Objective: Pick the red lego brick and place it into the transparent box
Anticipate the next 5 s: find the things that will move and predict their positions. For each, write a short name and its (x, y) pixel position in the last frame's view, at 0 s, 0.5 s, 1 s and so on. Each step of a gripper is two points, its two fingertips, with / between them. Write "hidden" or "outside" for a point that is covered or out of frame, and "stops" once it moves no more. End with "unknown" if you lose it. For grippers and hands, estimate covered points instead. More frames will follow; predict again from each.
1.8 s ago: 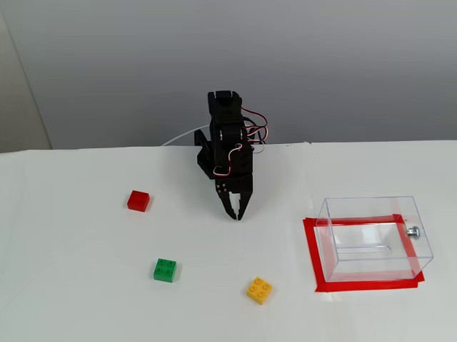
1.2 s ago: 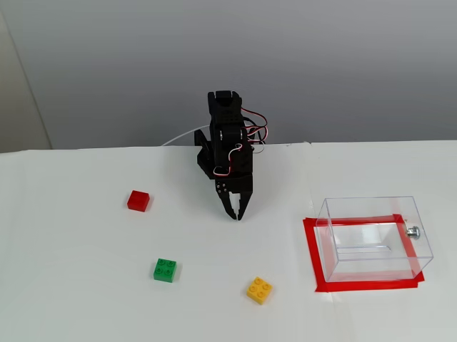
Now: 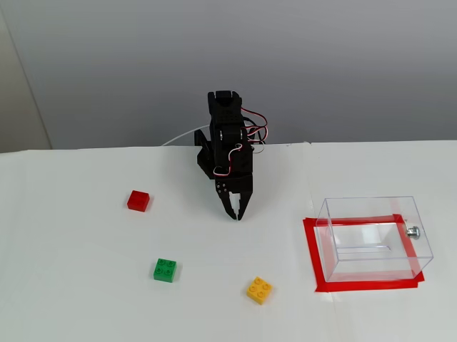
black robot gripper: (236, 219)/(239, 219) (236, 219)/(239, 219) (216, 212)/(219, 213) (197, 205)/(199, 206) (178, 199)/(181, 201) (164, 198)/(166, 199) (149, 196)/(151, 198) (142, 195)/(144, 197) (136, 193)/(136, 196) (135, 191)/(132, 199) (138, 192)/(134, 204)

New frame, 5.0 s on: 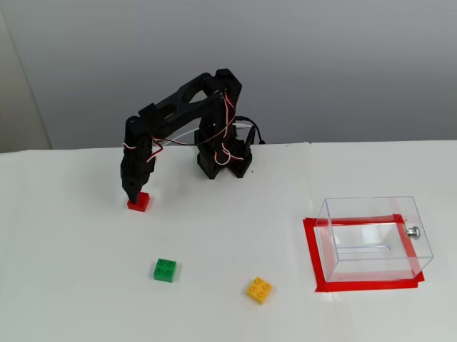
red lego brick: (139, 201) (139, 201) (139, 201) (139, 202) (138, 203) (138, 204) (128, 201) (122, 202) (143, 209) (206, 217) (273, 217)
black robot gripper: (138, 192)/(134, 204) (137, 194)/(132, 208) (138, 197)/(134, 213) (139, 198)/(135, 214) (139, 199)/(136, 214) (139, 199)/(137, 213) (129, 196)/(131, 211) (120, 195)/(130, 212) (135, 204)/(155, 219) (193, 220)/(220, 224) (259, 225)/(285, 220)

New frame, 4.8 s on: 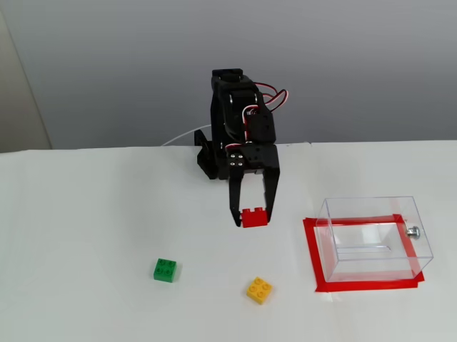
red lego brick: (254, 217) (302, 216) (350, 214) (372, 216) (384, 219) (384, 228) (385, 258) (387, 254) (389, 251) stops
black robot gripper: (239, 225)/(268, 222) (288, 225)/(312, 217) (338, 225)/(356, 212) (361, 228)/(375, 213) (373, 231)/(385, 215) (371, 234)/(385, 216) (365, 240)/(384, 216) (372, 229)/(384, 216) (379, 219)/(384, 215) (361, 216)/(366, 214) (326, 207)/(332, 206)

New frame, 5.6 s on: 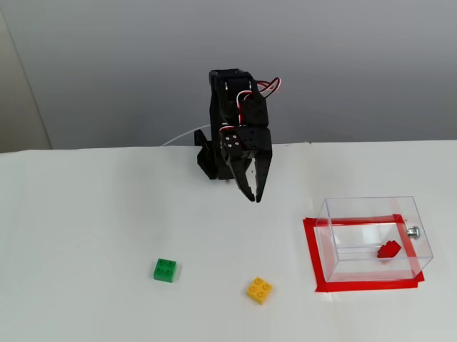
black robot gripper: (253, 201)/(258, 202) (230, 207)/(235, 208) (237, 213)/(241, 214) (237, 224)/(242, 225) (238, 230)/(243, 231) (237, 228)/(242, 229) (236, 222)/(240, 223) stops

